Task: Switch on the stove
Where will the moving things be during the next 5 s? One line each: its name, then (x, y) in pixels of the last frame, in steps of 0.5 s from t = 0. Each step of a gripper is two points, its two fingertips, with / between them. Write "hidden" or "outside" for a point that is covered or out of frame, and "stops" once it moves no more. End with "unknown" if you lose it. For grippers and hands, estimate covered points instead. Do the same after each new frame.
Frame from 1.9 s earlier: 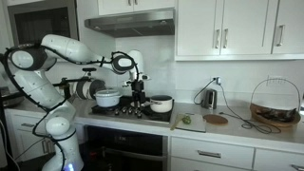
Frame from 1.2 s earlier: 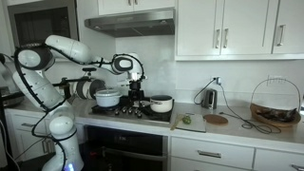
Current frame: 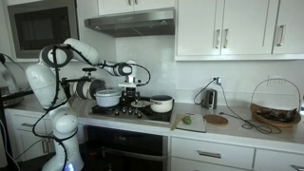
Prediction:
gripper: (136, 104)/(126, 104) (134, 104)/(124, 104) (133, 103)/(123, 103) (131, 103)/(123, 103) (130, 106)/(121, 105) (130, 108)/(121, 107) (129, 108)/(122, 107) (128, 108)/(123, 108) (128, 109)/(123, 108) stops

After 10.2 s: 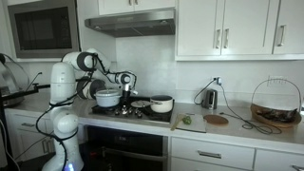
gripper: (124, 109)/(124, 109) (124, 109)/(125, 109) (124, 109)/(126, 109) (129, 110)/(135, 108) (130, 109)/(137, 107) (135, 103)/(142, 103) (138, 93)/(143, 95) (138, 85)/(141, 87) stops

